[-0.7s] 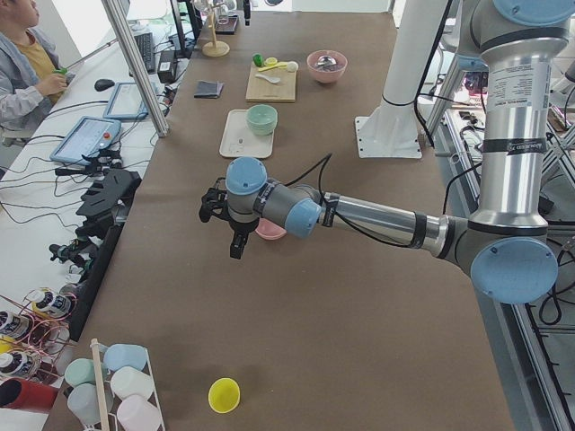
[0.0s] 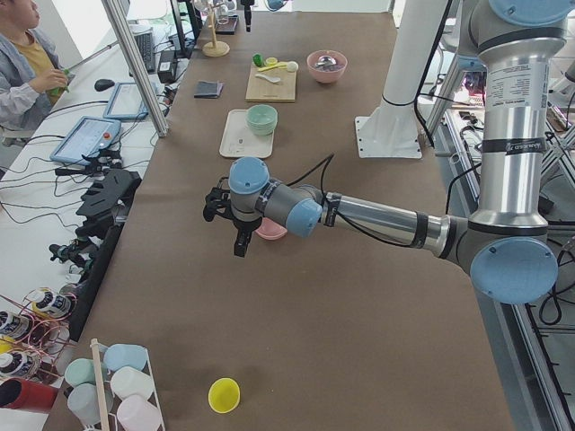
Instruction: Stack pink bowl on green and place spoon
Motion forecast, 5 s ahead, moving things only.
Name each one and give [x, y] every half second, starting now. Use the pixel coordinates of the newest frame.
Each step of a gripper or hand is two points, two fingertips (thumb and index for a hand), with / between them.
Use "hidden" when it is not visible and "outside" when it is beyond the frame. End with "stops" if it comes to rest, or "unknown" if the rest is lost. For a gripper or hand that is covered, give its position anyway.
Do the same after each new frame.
small pink bowl: [270, 226] [270, 226] [270, 226] [270, 226] [264, 184] [254, 121] [254, 107] [257, 111] [260, 114] stops
left gripper: [239, 257]/[242, 252] [249, 253]/[252, 248] [259, 249]/[262, 244] [258, 243]/[262, 240] [254, 198]/[257, 194] [250, 134]/[252, 130] [250, 117]/[252, 114] [253, 117]/[254, 114] [254, 120]/[255, 117] [253, 128]/[254, 125] [251, 136]/[253, 132]
right gripper: [248, 31]/[249, 30] [249, 45]/[250, 43] [250, 58]/[251, 56] [250, 64]/[252, 62] [253, 69]/[256, 67] [258, 74]/[261, 72] [259, 76]/[263, 74] [260, 76]/[263, 74] [260, 76]/[263, 74] [256, 76]/[260, 74] [253, 76]/[257, 74]
human hand on the left: [63, 72]/[67, 78] [52, 48]/[54, 49] [40, 24]/[41, 19] [36, 20]/[36, 14] [27, 20]/[32, 15] [15, 20]/[27, 16] [20, 22]/[32, 18] [31, 25]/[39, 21] [40, 28]/[45, 24] [41, 30]/[47, 26] [42, 31]/[48, 28]

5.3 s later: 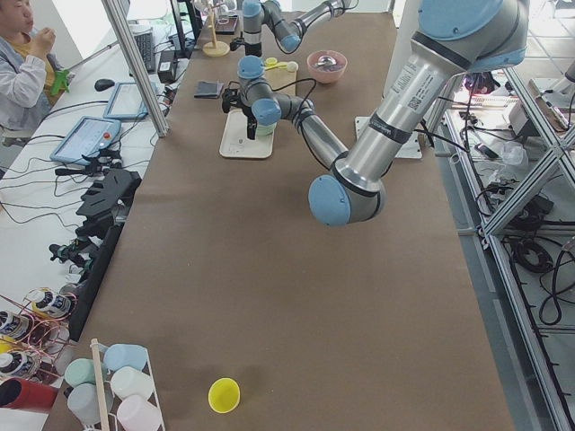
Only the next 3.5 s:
left gripper: [251, 140]/[252, 136] [247, 154]/[250, 151] [244, 168]/[247, 165] [238, 208]/[242, 205] [238, 261]/[243, 259] [247, 286]/[252, 284] stops
right gripper: [252, 75]/[255, 74] [250, 78]/[255, 74] [248, 80]/[256, 75] [249, 59]/[254, 55] [254, 29]/[255, 27] [257, 22]/[259, 21] stops
human hand on the left: [42, 32]/[49, 29] [34, 27]/[37, 22] [26, 22]/[25, 16] [22, 20]/[21, 13] [32, 37]/[33, 34] [47, 66]/[53, 68] outside outside

